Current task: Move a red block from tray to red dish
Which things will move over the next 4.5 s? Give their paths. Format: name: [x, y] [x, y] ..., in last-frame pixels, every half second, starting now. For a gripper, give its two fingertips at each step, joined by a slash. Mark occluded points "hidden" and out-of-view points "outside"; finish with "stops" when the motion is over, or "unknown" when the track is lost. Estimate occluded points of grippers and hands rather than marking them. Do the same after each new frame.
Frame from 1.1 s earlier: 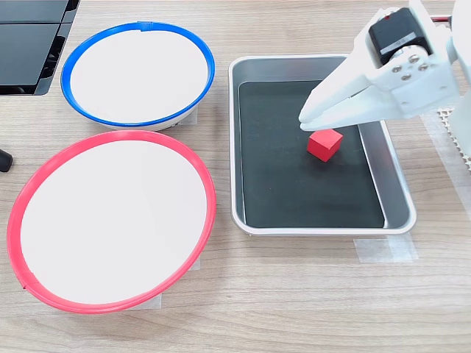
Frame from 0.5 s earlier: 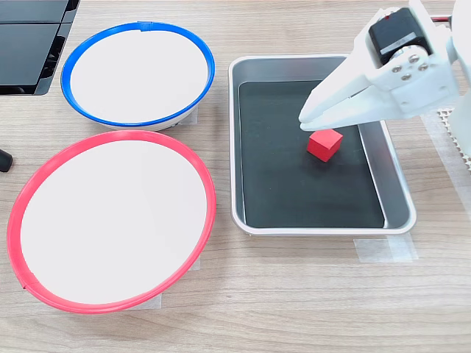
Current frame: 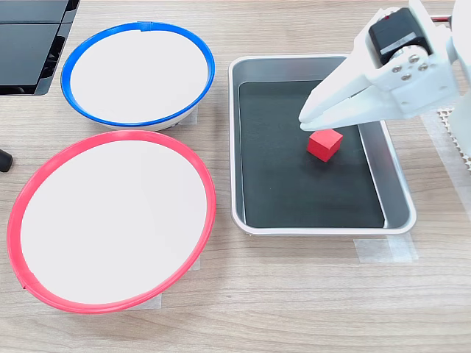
red block: [325, 143] [325, 143] [325, 143] [318, 144] [259, 158] [126, 218] [98, 244] stops
white robot gripper: [300, 120]/[302, 127] [338, 96]/[343, 98] [317, 141]/[335, 123] [308, 160]/[323, 134] [249, 170]/[267, 146] [113, 205]/[137, 190] [112, 145]/[142, 148] [229, 130]/[241, 136] [299, 119]/[301, 127] [299, 115]/[301, 124]

